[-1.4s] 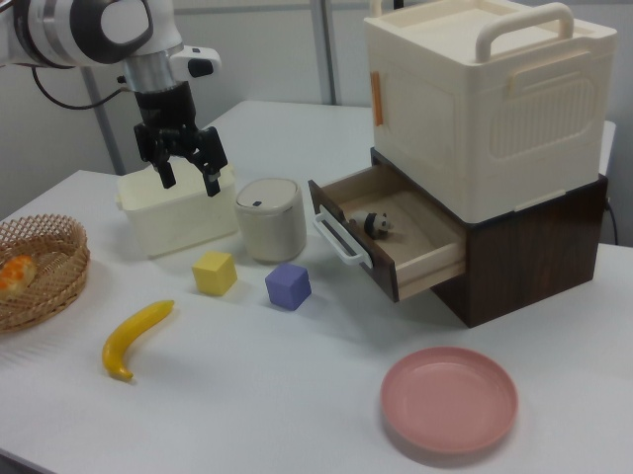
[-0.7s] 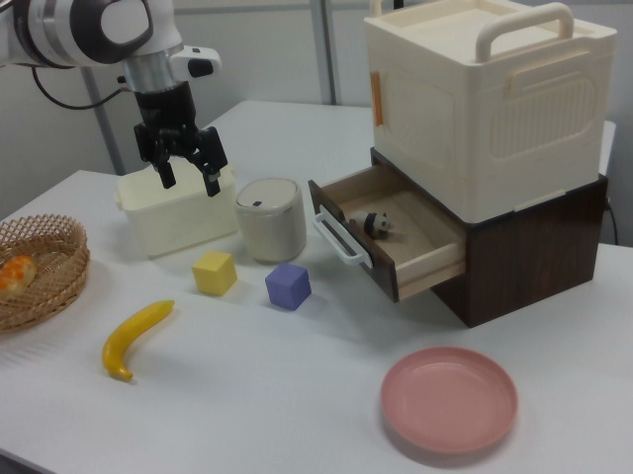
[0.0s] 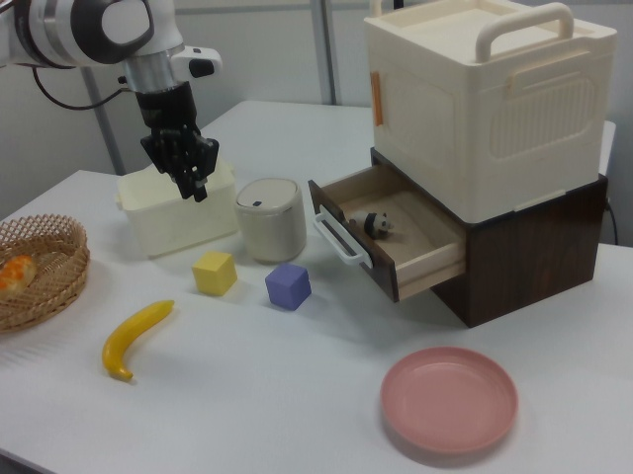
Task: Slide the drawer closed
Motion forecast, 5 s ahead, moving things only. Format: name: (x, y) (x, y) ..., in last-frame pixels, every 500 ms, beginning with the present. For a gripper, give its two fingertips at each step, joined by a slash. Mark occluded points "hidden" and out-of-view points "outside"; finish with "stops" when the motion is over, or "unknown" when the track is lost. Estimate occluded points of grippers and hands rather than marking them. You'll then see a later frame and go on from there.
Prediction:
wooden drawer with white handle: (390, 230) (390, 230) (390, 230) (390, 230) (390, 229) (402, 225) (427, 217) (438, 213) (447, 210) (452, 208) (454, 207)
small panda toy: (373, 224) (373, 224) (373, 224) (373, 223) (373, 223) (385, 218) (409, 209) hidden hidden hidden hidden
gripper: (203, 199)/(191, 197) (199, 202)/(199, 202) (229, 231)/(228, 230) (290, 259)/(290, 259) (324, 263)/(323, 262) (342, 263)/(342, 263) (376, 250)/(376, 250) (404, 243)/(403, 243) (408, 243)/(408, 243) (402, 240)/(402, 239) (400, 230)/(400, 229)

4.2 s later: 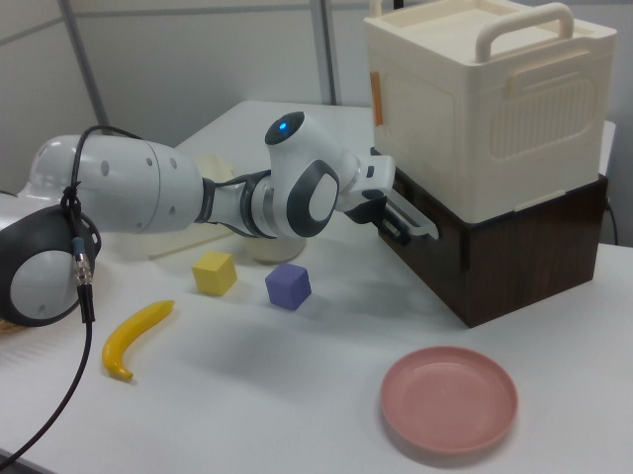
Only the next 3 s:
gripper: (407, 241)/(407, 240) (400, 235)/(400, 235) (401, 228)/(401, 227) (399, 226)/(399, 226) (311, 209)/(311, 209) (220, 194)/(218, 194) (204, 195)/(185, 192)

